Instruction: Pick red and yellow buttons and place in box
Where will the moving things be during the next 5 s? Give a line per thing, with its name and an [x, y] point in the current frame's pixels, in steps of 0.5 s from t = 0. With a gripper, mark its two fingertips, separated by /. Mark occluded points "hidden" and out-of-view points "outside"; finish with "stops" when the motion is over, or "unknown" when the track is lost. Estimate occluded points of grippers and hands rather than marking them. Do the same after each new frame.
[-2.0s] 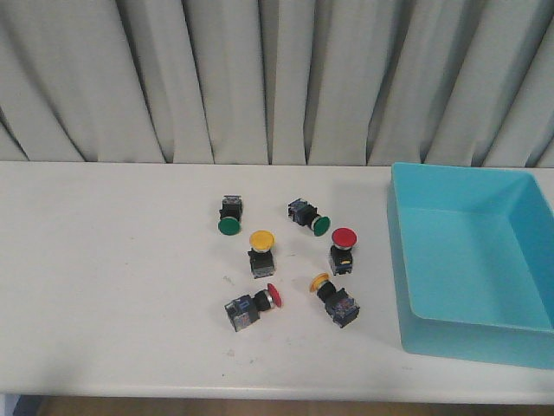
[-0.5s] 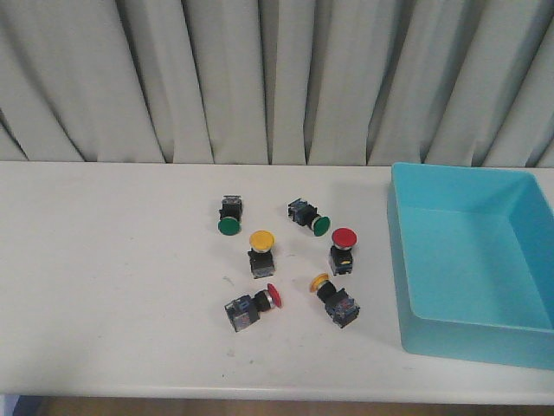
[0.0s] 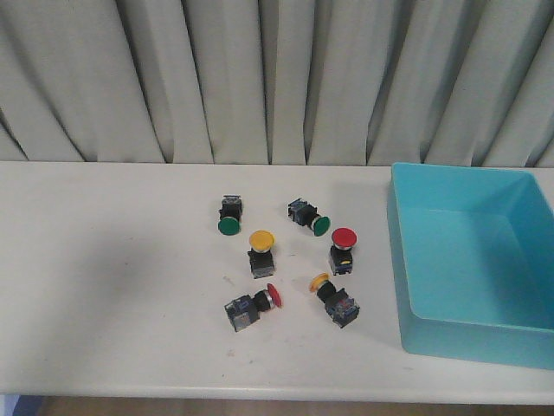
red push button: [343, 250] [343, 250] [343, 250] [343, 250] [343, 250] [343, 250] [343, 250] [341, 250] [343, 237] [348, 195] [373, 172]
robot's left gripper: outside [7, 78]/[7, 78] [36, 78]/[85, 82] [149, 103]/[194, 107] [339, 170]/[375, 187] [348, 222]/[381, 241] [343, 242]/[376, 256] [346, 244]/[367, 249] [347, 237]/[366, 240] [346, 175]/[370, 178] [374, 155]/[401, 152]
robot's right gripper: outside outside [551, 153]/outside [551, 164]/outside [551, 168]/outside [507, 185]/outside [506, 187]/outside [506, 188]/outside [506, 188]/outside [412, 232]/[456, 200] [388, 222]/[429, 194]

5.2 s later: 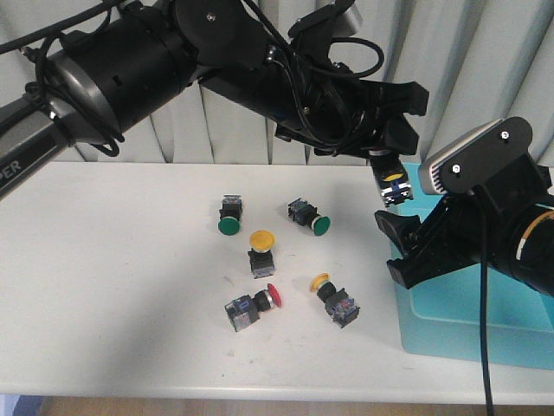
red push button: [389, 171] [406, 173] [413, 179] [412, 181] [414, 182] [424, 174] [495, 147] [507, 169] [450, 229] [434, 259] [430, 264]
robot's left gripper: [388, 151]/[415, 146] [400, 150]/[428, 141] [415, 163]/[445, 154] [414, 163]/[444, 156] [403, 160]/[452, 151] [369, 69]/[414, 68] outside [140, 75]/[140, 75] [153, 130]/[153, 130] [152, 131]/[152, 131] [164, 114]/[172, 120]
robot's right gripper: [386, 217]/[428, 189] [382, 200]/[425, 172] [384, 194]/[408, 177] [383, 194]/[407, 177] [384, 198]/[408, 181] [391, 204]/[415, 187] [441, 157]/[471, 147] [474, 213]/[499, 212] [435, 247]/[456, 246] [422, 261]/[445, 259] [431, 222]/[458, 218]

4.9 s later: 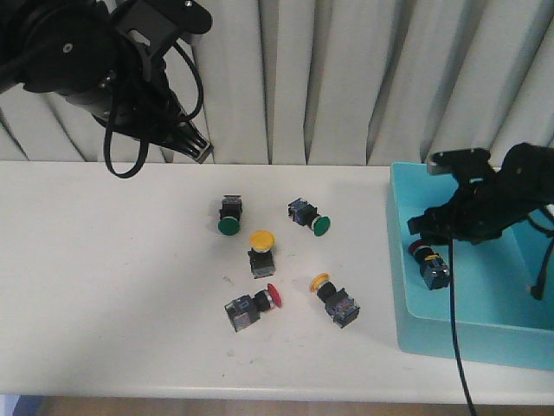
yellow push button: [261, 254] [261, 254] [261, 254] [261, 254] [261, 254] [262, 251] [268, 237] [273, 222] [322, 177] [341, 165] [346, 165]
robot's left gripper: [158, 120]/[163, 124] [194, 71]/[228, 88] [252, 179]/[285, 191] [260, 205]/[291, 213] [254, 216]/[284, 227] [253, 234]/[283, 244] [257, 243]/[277, 250] [269, 214]/[290, 219] [312, 156]/[337, 154] [327, 149]/[353, 142] [325, 150]/[350, 142]
robot's right gripper: [426, 241]/[452, 238] [493, 123]/[531, 117] [534, 105]/outside [497, 151]/[537, 145] [495, 149]/[535, 143] [495, 149]/[535, 143] [495, 149]/[535, 143] [416, 185]/[449, 166] [355, 213]/[380, 190] [346, 206]/[369, 180] [355, 202]/[378, 173]

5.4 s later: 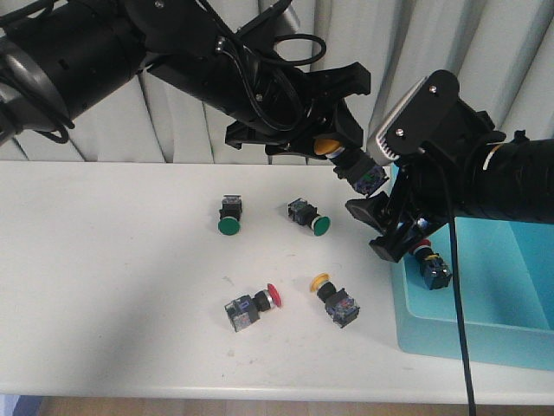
yellow push button: [351, 165] [361, 160] [368, 158] [380, 152] [411, 138] [462, 157] [480, 199] [470, 243] [466, 255] [462, 260] [461, 263]
robot's left gripper: [334, 151]/[359, 141] [349, 151]/[375, 138] [353, 146]/[379, 133] [352, 144]/[382, 132] [329, 75]/[363, 76] outside [103, 97]/[103, 97] [107, 102]/[107, 102] [107, 102]/[107, 102] [116, 93]/[116, 93] [120, 87]/[120, 87]
robot's right gripper: [356, 203]/[386, 165] [358, 183]/[391, 145] [357, 176]/[382, 150] [357, 176]/[382, 150] [361, 175]/[387, 151] [479, 164]/[513, 157] [455, 241]/[483, 237] [457, 261]/[485, 262] [447, 260]/[478, 260] [514, 112]/[552, 110] outside

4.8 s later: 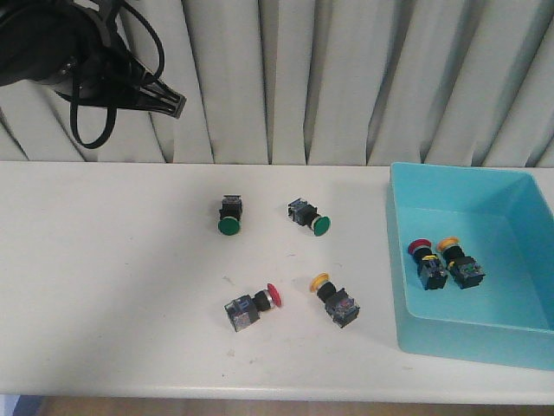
robot's left gripper: [120, 88]/[120, 88] [122, 86]/[122, 86] [103, 106]/[103, 106] [129, 98]/[129, 98] outside outside outside stops

